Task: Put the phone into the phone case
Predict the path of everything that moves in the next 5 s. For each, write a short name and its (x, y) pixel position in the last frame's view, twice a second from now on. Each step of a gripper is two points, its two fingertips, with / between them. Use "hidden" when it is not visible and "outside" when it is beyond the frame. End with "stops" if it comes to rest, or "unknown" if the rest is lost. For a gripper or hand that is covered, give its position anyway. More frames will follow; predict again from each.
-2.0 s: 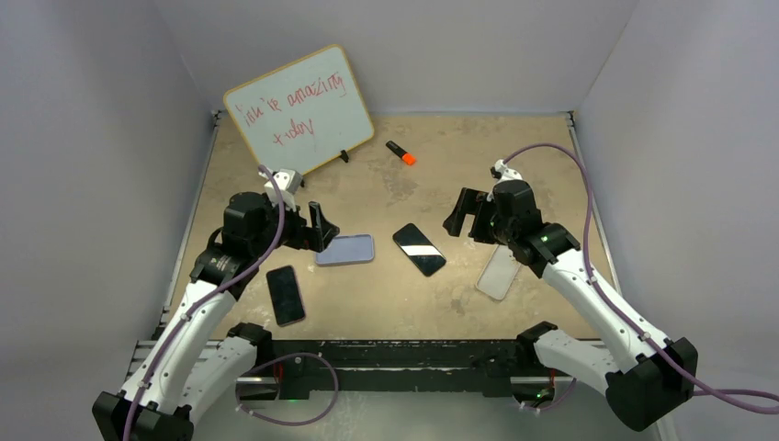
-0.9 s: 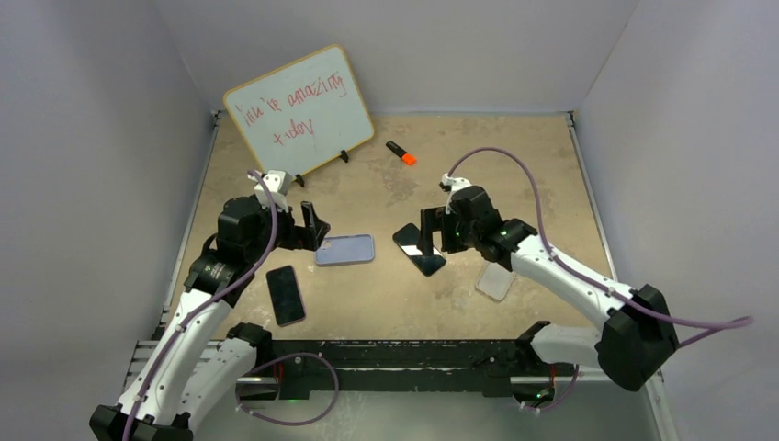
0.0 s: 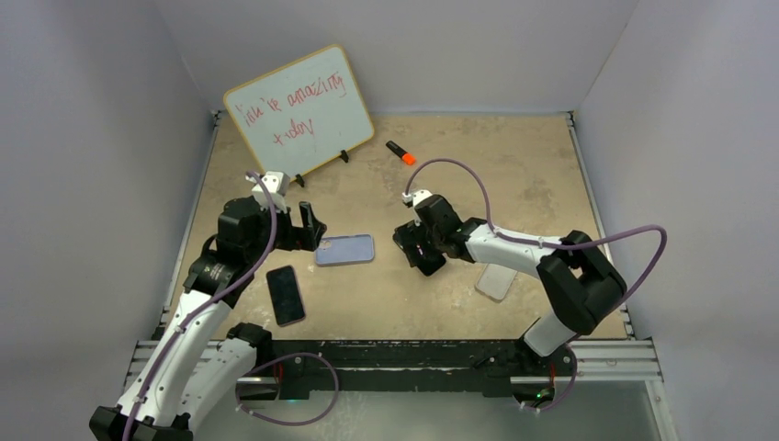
black phone: (420, 250) (420, 250) (420, 250) (426, 253) (430, 256) (431, 257) (432, 259) (433, 263) (433, 264) (420, 262) (396, 260)
lavender phone case: (344, 250) (344, 250) (344, 250) (344, 250) (344, 250) (345, 249) (349, 248) (364, 253) (376, 267) stops
robot's left gripper: (291, 220)/(325, 226) (291, 221)/(325, 226) (299, 228)/(329, 225) (313, 262)/(332, 243) (326, 261)/(336, 249) (324, 265)/(333, 254) (329, 261)/(334, 255) (344, 253)/(345, 252) (357, 260)/(365, 258) (345, 236)/(368, 234) (290, 203)/(328, 203)
robot's right gripper: (409, 256)/(437, 241) (408, 257)/(433, 243) (411, 254)/(434, 245) (418, 259)/(443, 253) (420, 261)/(444, 255) (420, 261)/(444, 256) (422, 262)/(446, 257) (421, 268)/(444, 263) (420, 268)/(443, 264) (409, 265)/(431, 261) (387, 263)/(408, 260)

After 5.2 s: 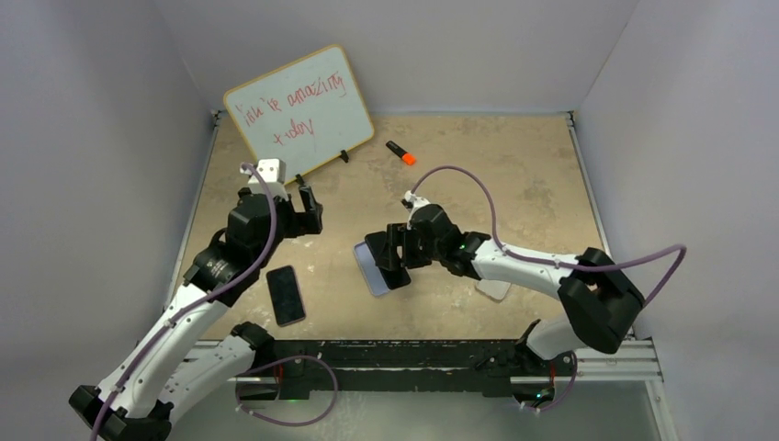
black phone: (388, 259) (382, 261) (378, 264) (375, 266) (376, 268) (375, 268) (376, 268) (379, 267) stops
robot's left gripper: (282, 206)/(320, 205) (268, 206)/(307, 203) (272, 207)/(310, 205) (285, 218)/(318, 215) (300, 227)/(329, 224) (324, 238)/(347, 235) (350, 263)/(362, 260) (359, 265)/(367, 262) (369, 264)/(379, 262) (365, 282)/(375, 280) (373, 287)/(376, 286)
robot's right gripper: (378, 262)/(399, 259) (359, 262)/(381, 259) (362, 267)/(384, 264) (365, 265)/(388, 263) (364, 262)/(392, 260) (379, 251)/(397, 249) (388, 262)/(401, 260) (390, 272)/(399, 271) (392, 284)/(400, 285) (396, 286)/(404, 287) (394, 289)/(401, 291)

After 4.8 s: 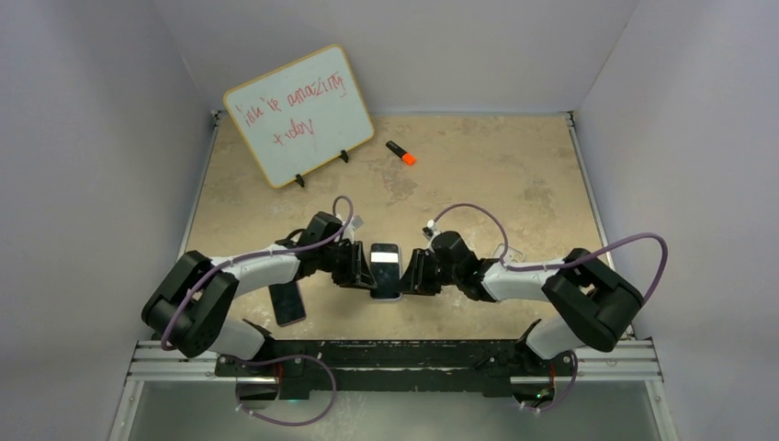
black phone: (385, 270) (382, 270) (382, 270) (382, 270) (380, 271) (377, 272) (378, 269) (379, 259) (380, 250) (381, 244) (382, 240)
lavender phone case: (386, 273) (382, 272) (382, 272) (382, 272) (381, 272) (379, 273) (379, 270) (379, 260) (380, 250) (381, 244) (382, 240)
robot's left gripper: (372, 286)/(376, 285) (383, 288)/(386, 288) (369, 256)/(379, 255) (369, 273)/(373, 272) (369, 273)/(372, 272) (365, 277)/(367, 276) (366, 281)/(369, 280) (360, 246)/(378, 244) (354, 223)/(370, 231) (350, 212)/(366, 221) (349, 223)/(363, 224)
robot's right gripper: (395, 289)/(402, 290) (392, 292)/(398, 293) (394, 282)/(404, 284) (388, 270)/(400, 272) (383, 267)/(396, 270) (378, 266)/(389, 269) (382, 273)/(386, 274) (393, 254)/(393, 254) (388, 244)/(388, 244) (387, 239)/(387, 239) (390, 235)/(390, 235)

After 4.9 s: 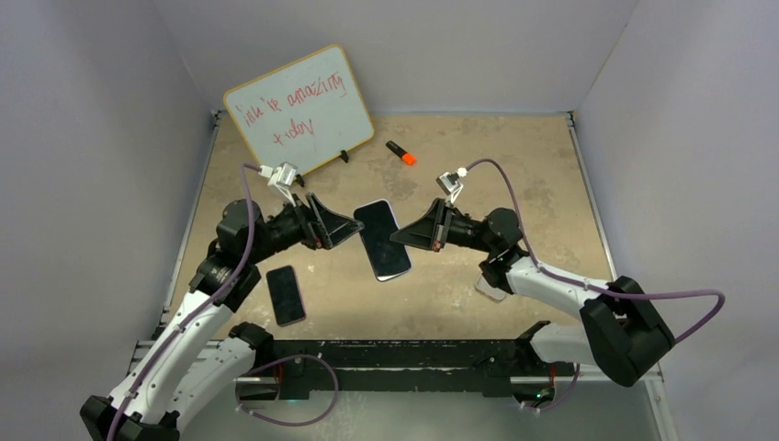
black phone: (382, 240) (383, 243) (383, 245) (383, 246) (383, 246) (385, 247) (387, 248) (386, 245) (386, 244) (388, 227) (391, 213)
lavender phone case: (382, 240) (383, 243) (383, 245) (383, 246) (383, 246) (385, 247) (387, 248) (386, 245) (386, 244) (388, 227) (391, 213)
robot's left gripper: (346, 221)/(362, 223) (359, 222)/(363, 224) (358, 221)/(359, 221) (355, 221)/(359, 222) (354, 218)/(360, 218) (358, 215)/(359, 215) (361, 217)/(362, 217) (362, 216)/(362, 217) (364, 217)/(364, 217) (364, 221)/(369, 223) (374, 232)/(376, 233)
robot's right gripper: (390, 236)/(390, 236) (392, 238)/(392, 238) (392, 240)/(391, 240) (391, 241)/(391, 241) (389, 242)/(389, 242) (392, 242)/(392, 242) (393, 243)/(393, 243) (393, 240)/(393, 240) (393, 241)/(392, 240) (396, 223)/(395, 223) (398, 211)/(398, 211)

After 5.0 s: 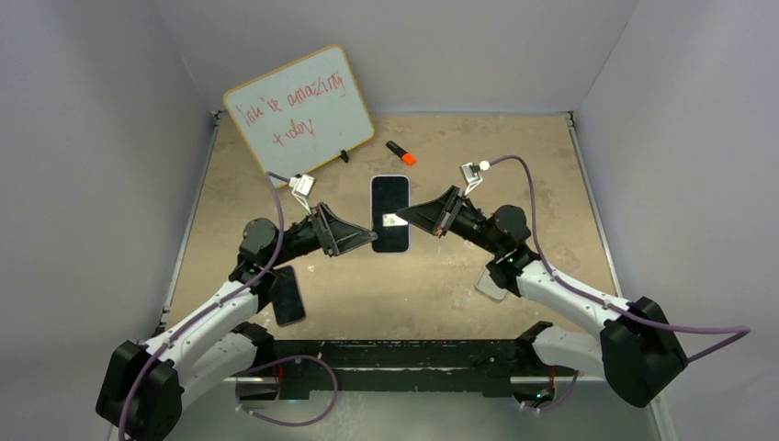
black phone: (391, 213) (390, 212) (389, 214) (394, 238) (396, 251) (394, 251) (393, 255) (394, 257) (392, 259) (388, 265) (390, 267)
lavender phone case: (391, 213) (390, 212) (389, 214) (394, 238) (396, 251) (394, 251) (393, 255) (394, 257) (392, 259) (388, 265) (390, 267)
robot's left gripper: (374, 232)/(376, 233) (377, 236)/(377, 235) (372, 238)/(377, 236) (367, 224)/(376, 224) (372, 226)/(379, 230) (374, 229)/(375, 229) (378, 232)/(378, 233) (377, 235)/(378, 236) (351, 219)/(374, 225) (329, 223)/(358, 231) (324, 223)/(355, 230)
robot's right gripper: (398, 211)/(398, 211) (396, 209)/(397, 209) (397, 211)/(397, 211) (401, 235)/(401, 234) (402, 246)/(402, 245) (400, 247)/(400, 247) (394, 241)/(395, 236) (390, 233)/(390, 233) (390, 235)/(391, 235) (382, 243)/(383, 243) (393, 230)/(402, 232)

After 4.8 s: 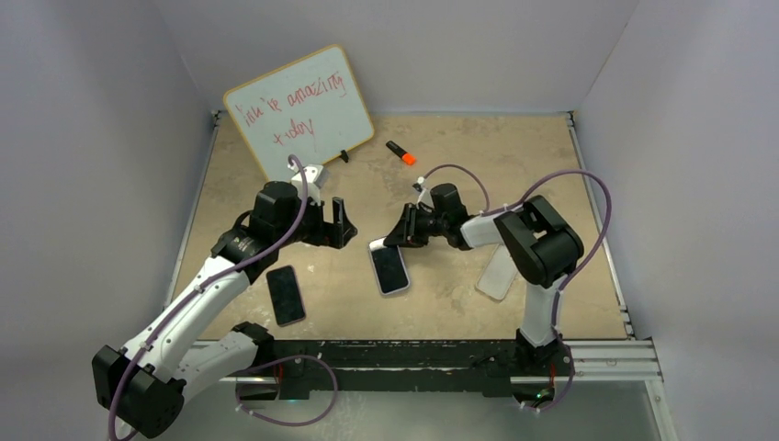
clear phone case: (500, 272) (500, 272) (500, 272) (500, 272) (500, 272) (500, 272) (500, 272) (501, 271) (489, 266) (467, 259) (467, 259)
robot's left gripper: (326, 223)/(356, 230) (321, 223)/(353, 230) (316, 224)/(348, 231) (304, 230)/(340, 230) (295, 253)/(331, 245) (308, 245)/(343, 242) (315, 237)/(350, 238) (307, 251)/(342, 245) (281, 263)/(316, 248) (261, 279)/(294, 258) (266, 293)/(299, 274)
robot's right gripper: (385, 241)/(390, 242) (402, 225)/(403, 225) (390, 243)/(390, 243) (396, 246)/(396, 246) (392, 234)/(414, 236) (441, 232)/(471, 249) (475, 248)/(496, 263) (482, 261)/(490, 266) (481, 264)/(481, 264) (438, 251)/(438, 251) (433, 246)/(440, 248)

